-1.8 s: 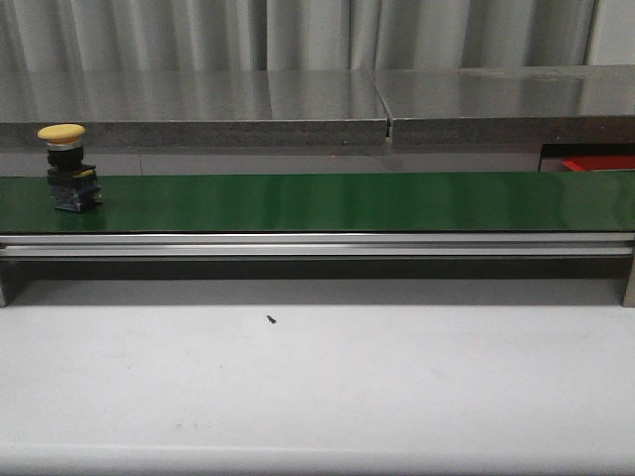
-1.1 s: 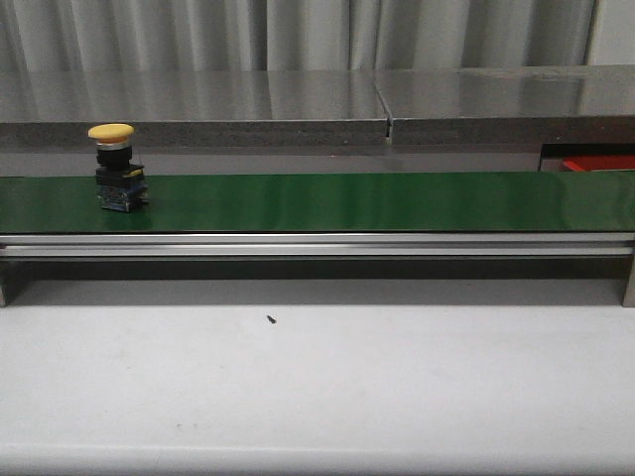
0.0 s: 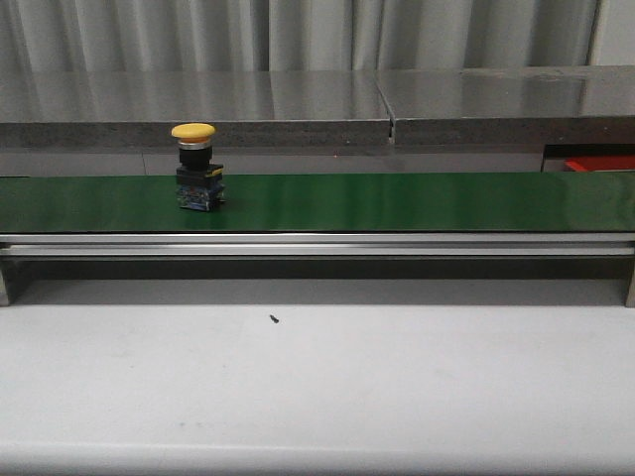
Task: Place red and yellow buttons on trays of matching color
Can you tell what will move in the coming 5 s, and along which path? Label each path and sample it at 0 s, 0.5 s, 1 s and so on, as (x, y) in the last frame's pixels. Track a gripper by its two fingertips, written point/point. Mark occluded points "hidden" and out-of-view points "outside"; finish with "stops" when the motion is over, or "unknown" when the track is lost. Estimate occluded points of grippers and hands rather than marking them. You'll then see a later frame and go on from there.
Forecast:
yellow push button: (198, 168) (234, 168) (271, 168) (306, 167) (340, 167) (376, 166) (413, 166) (449, 166) (487, 165) (525, 165) (564, 165)
red push button: hidden hidden hidden (0, 171) (29, 169) (60, 168) (95, 168) (130, 168) (165, 167) (200, 167) (236, 167)
robot's right gripper: outside outside outside outside outside outside outside outside outside (592, 94)/outside (531, 136)/(588, 135)

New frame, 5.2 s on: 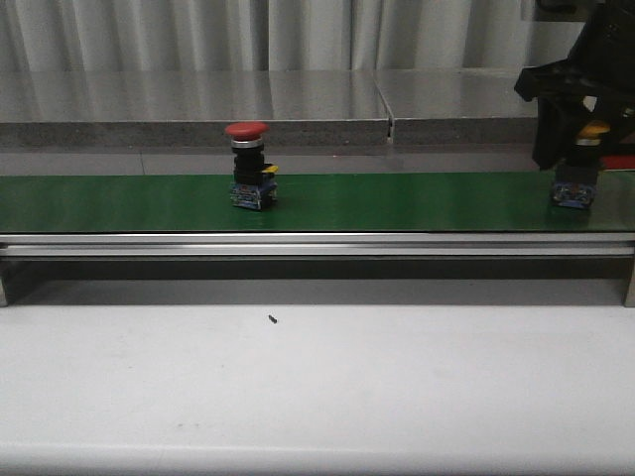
red push button: (251, 167) (287, 167) (323, 166) (360, 166) (396, 165) (433, 165) (471, 165) (510, 165) (549, 165) (614, 116) hidden
robot's right gripper: (546, 158)/(584, 157) outside outside outside outside outside outside (572, 102)/(618, 100) (532, 154)/(573, 149) (583, 113)/(611, 112) outside

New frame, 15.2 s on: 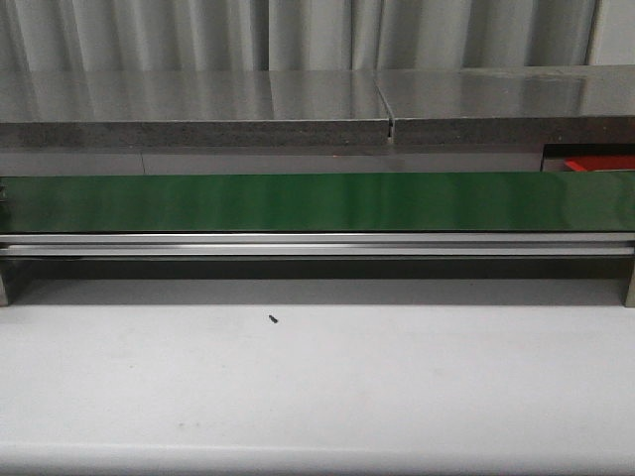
yellow push button: (0, 170) (8, 170) (41, 169) (75, 168) (110, 168) (145, 168) (179, 168) (214, 167) (249, 167) (285, 167) (320, 167)
red push button: hidden hidden hidden hidden hidden hidden hidden hidden (0, 170) (3, 169) (28, 169)

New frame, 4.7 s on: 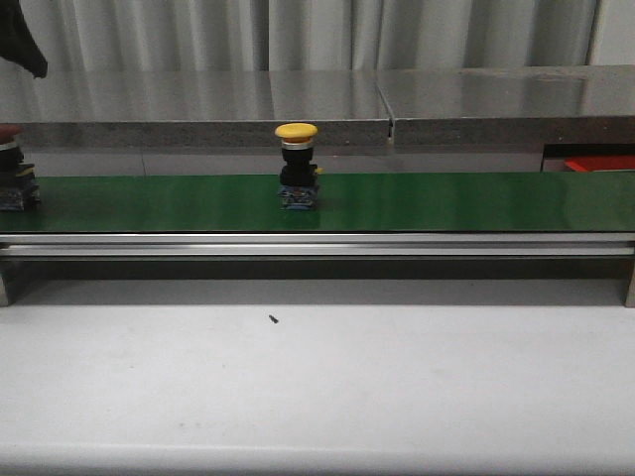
yellow push button: (298, 167) (334, 167) (371, 166) (407, 166) (443, 166) (479, 166) (517, 165) (558, 160) (602, 143) hidden hidden
red push button: (9, 169) (41, 169) (76, 168) (111, 168) (146, 168) (180, 168) (215, 167) (251, 167) (286, 167) (323, 166) (359, 166)
robot's right gripper: outside outside outside outside outside outside (572, 119)/(633, 123) (523, 141)/(565, 142) (603, 96)/outside outside outside

